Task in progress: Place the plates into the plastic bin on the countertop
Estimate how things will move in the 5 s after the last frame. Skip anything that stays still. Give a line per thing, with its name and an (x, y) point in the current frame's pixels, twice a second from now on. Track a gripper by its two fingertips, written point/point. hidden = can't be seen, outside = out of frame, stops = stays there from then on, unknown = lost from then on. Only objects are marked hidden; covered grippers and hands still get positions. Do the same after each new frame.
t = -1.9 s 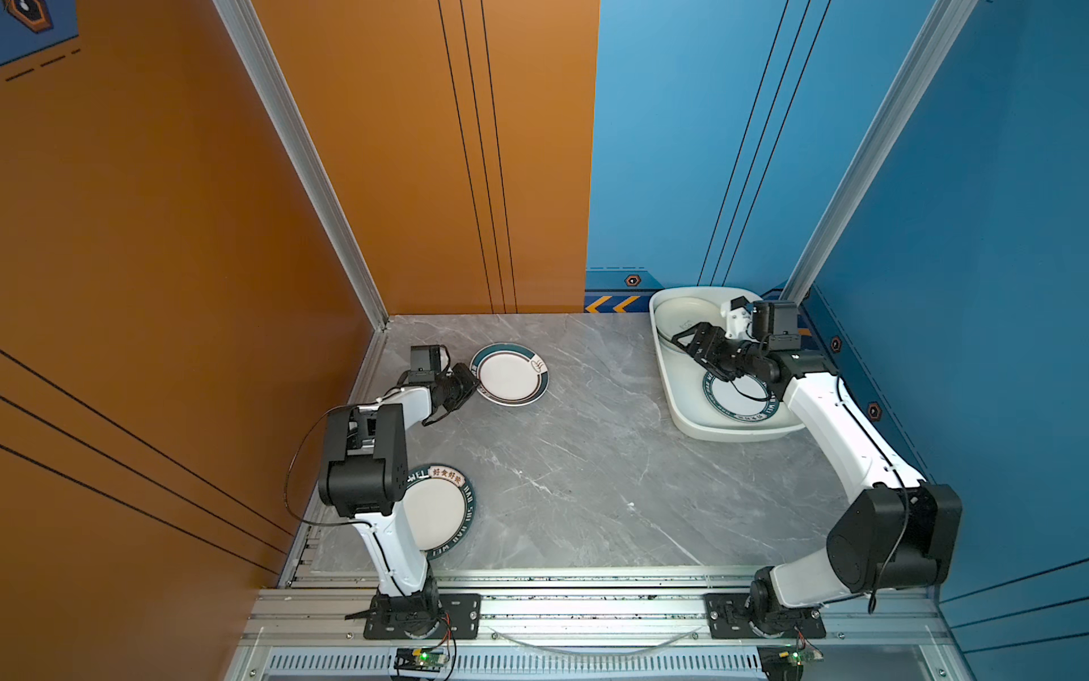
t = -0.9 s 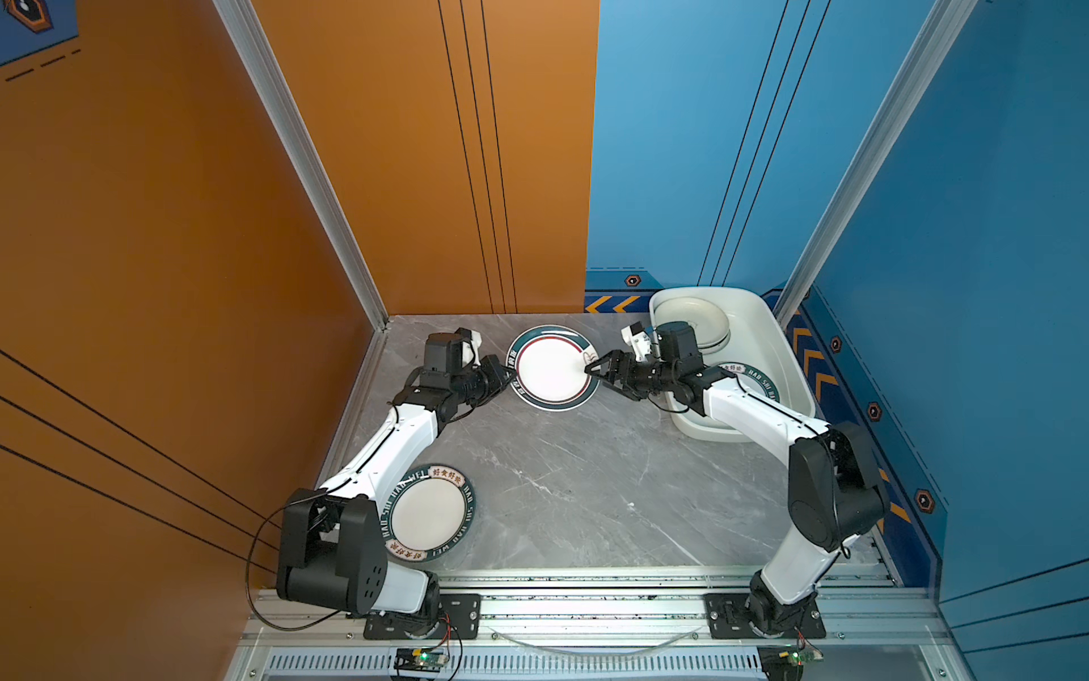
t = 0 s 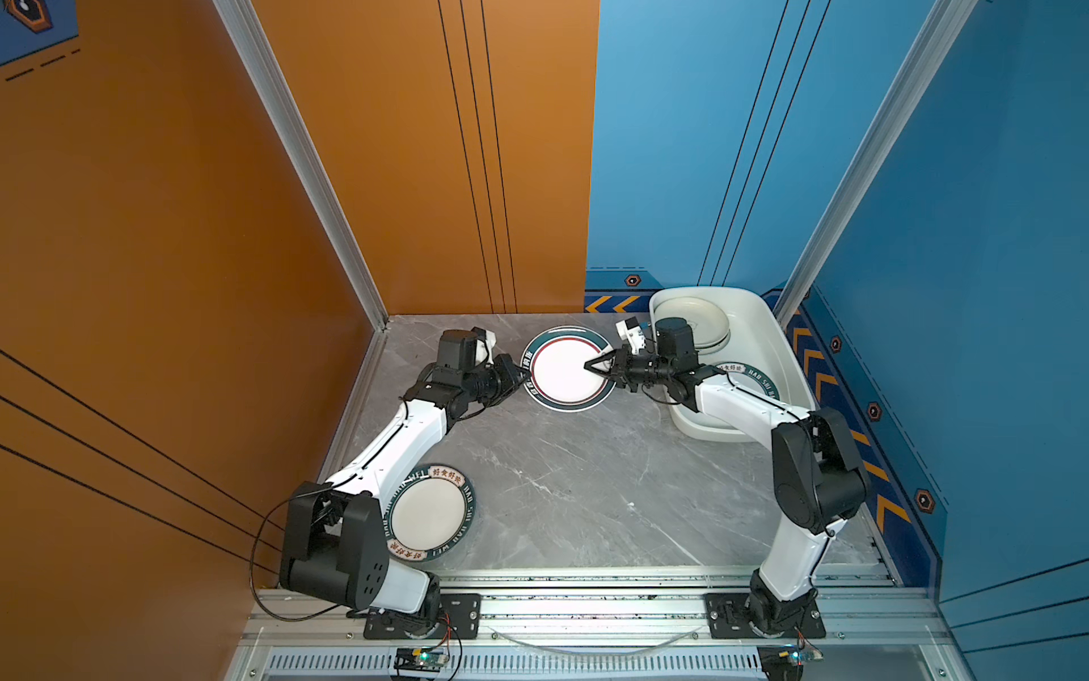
white plate with green and red rings: (568, 369) (619, 347) (674, 334) (700, 326) stops
robot's left gripper: (530, 376)/(532, 374) (511, 389)/(539, 374) (424, 459)/(456, 433) (403, 479)/(434, 449) (400, 481)/(431, 450) (401, 483)/(432, 452) (401, 470)/(433, 440) stops
robot's right gripper: (585, 368)/(587, 370) (641, 344)/(643, 346) (733, 316)/(735, 318) (718, 323)/(720, 326) (712, 324)/(721, 337) (726, 318)/(744, 331) (669, 330)/(687, 338) (521, 446)/(535, 448) (489, 485)/(503, 488) (469, 499)/(482, 501) (462, 498)/(470, 500)

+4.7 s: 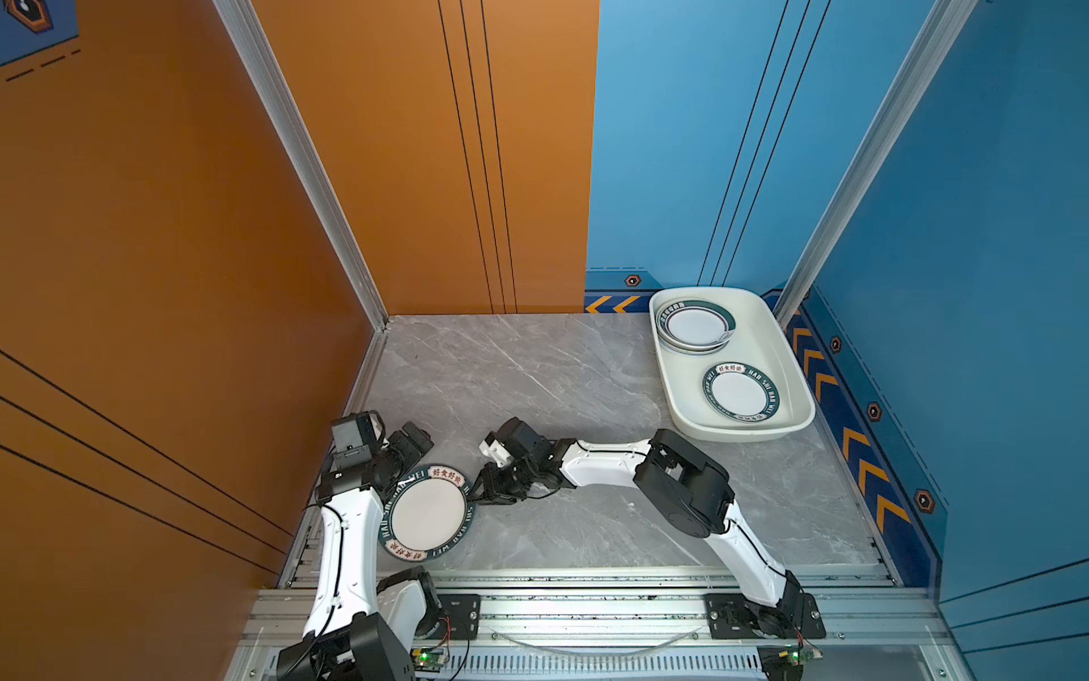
white plate with lettered green rim: (427, 511) (427, 510) (442, 489) (499, 418) (513, 403) (514, 407) (516, 403) (513, 399) (557, 369) (670, 318) (724, 311)
robot's left gripper: (398, 467)/(427, 435) (398, 468)/(427, 436) (400, 466)/(428, 435) (443, 455)/(468, 429) (477, 429)/(493, 414) (486, 413)/(489, 409) (488, 407)/(490, 405) (486, 403)/(487, 401) (486, 422)/(506, 401) (479, 428)/(506, 409) (479, 428)/(506, 409)
robot's right gripper: (468, 500)/(479, 502) (464, 501)/(466, 501) (474, 485)/(475, 486) (540, 409)/(542, 410) (548, 408)/(549, 408) (549, 408)/(551, 409) (537, 403)/(546, 411) (534, 400)/(535, 401) (556, 392)/(558, 393) (714, 318)/(715, 320) (740, 318)/(741, 320)

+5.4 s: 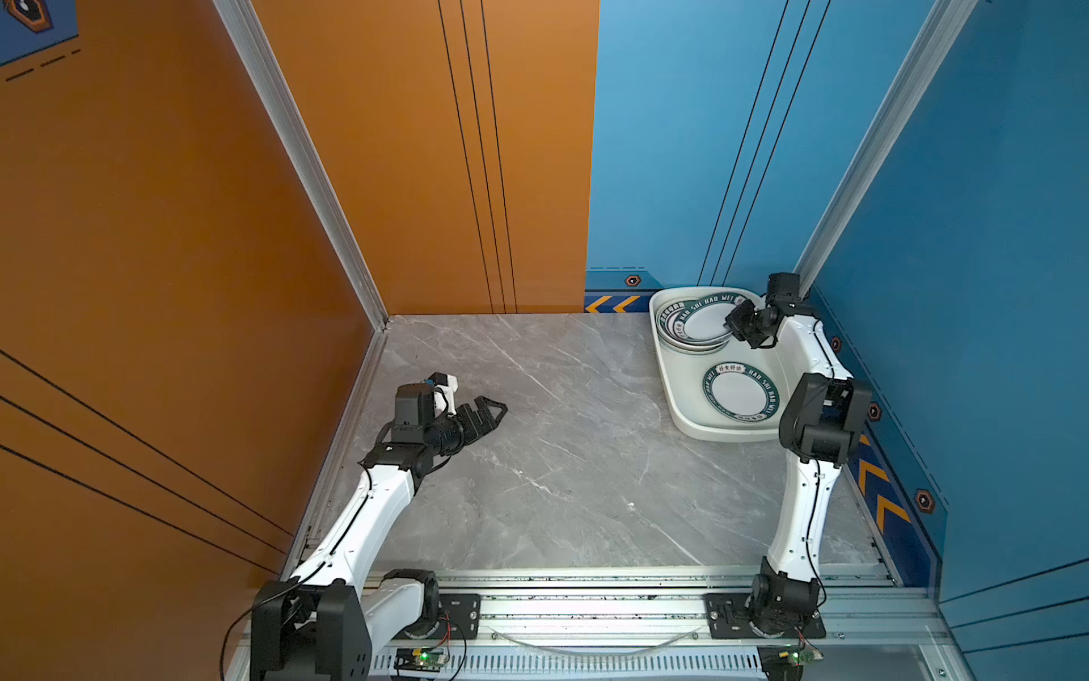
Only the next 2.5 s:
robot's left gripper: (479, 427)/(506, 409) (476, 431)/(504, 413) (465, 436)/(496, 418) (426, 425)/(464, 409) (412, 426)/(453, 417) (422, 414)/(463, 410)
robot's right gripper: (726, 325)/(727, 327) (713, 325)/(722, 335) (722, 323)/(741, 335) (724, 348)/(768, 360) (716, 409)/(760, 417) (718, 397)/(761, 405)

